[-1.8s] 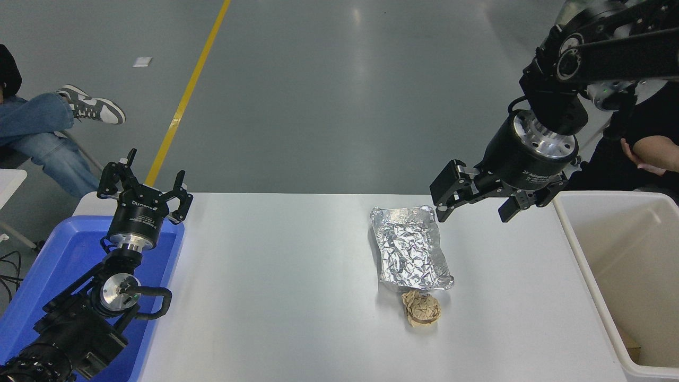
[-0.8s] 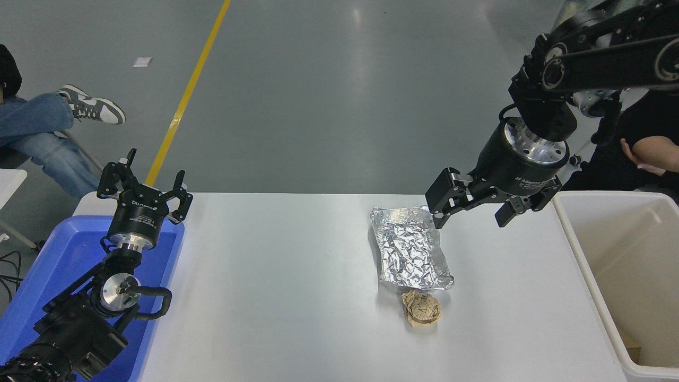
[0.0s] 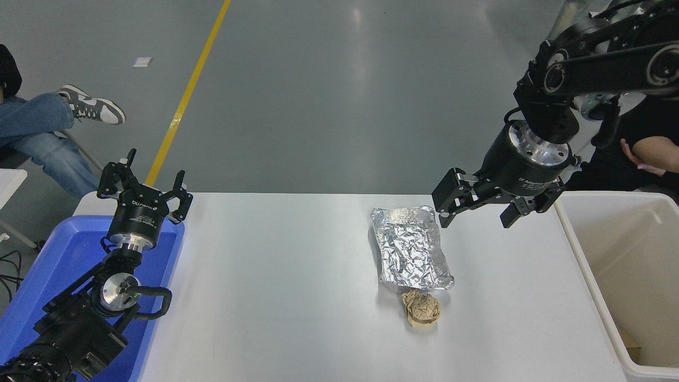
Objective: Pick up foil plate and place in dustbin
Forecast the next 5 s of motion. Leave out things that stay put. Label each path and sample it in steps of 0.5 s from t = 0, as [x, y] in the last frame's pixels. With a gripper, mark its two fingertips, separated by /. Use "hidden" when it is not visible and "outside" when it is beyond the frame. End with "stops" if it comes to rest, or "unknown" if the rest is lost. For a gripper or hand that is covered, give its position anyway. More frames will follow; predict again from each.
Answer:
silver foil plate: [411, 248] [411, 248] [411, 248] [411, 248] [411, 248] [411, 248] [411, 248] [418, 245] [424, 237] [409, 213] [422, 168]
robot's right gripper: [447, 221]/[504, 222] [452, 214]/[508, 219] [451, 208]/[502, 215] [437, 206]/[480, 212] [438, 223]/[477, 231] [439, 237]/[474, 246] [441, 245]/[472, 253] [451, 249]/[456, 250] [454, 248]/[454, 248] [438, 219]/[438, 219] [457, 170]/[457, 170]

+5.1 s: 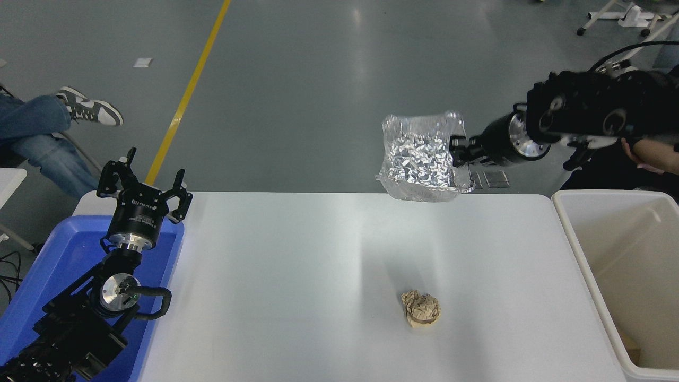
silver foil plate: [425, 157] [435, 111] [465, 110] [567, 123] [659, 166] [673, 228] [658, 269] [632, 302] hidden hidden hidden
robot's right gripper: [461, 154]/[461, 154] [472, 115]/[472, 115] [494, 117]/[494, 117] [617, 128]/[617, 128] outside outside outside outside [650, 222]/outside [546, 146]/[582, 169] [478, 151]/[521, 164]

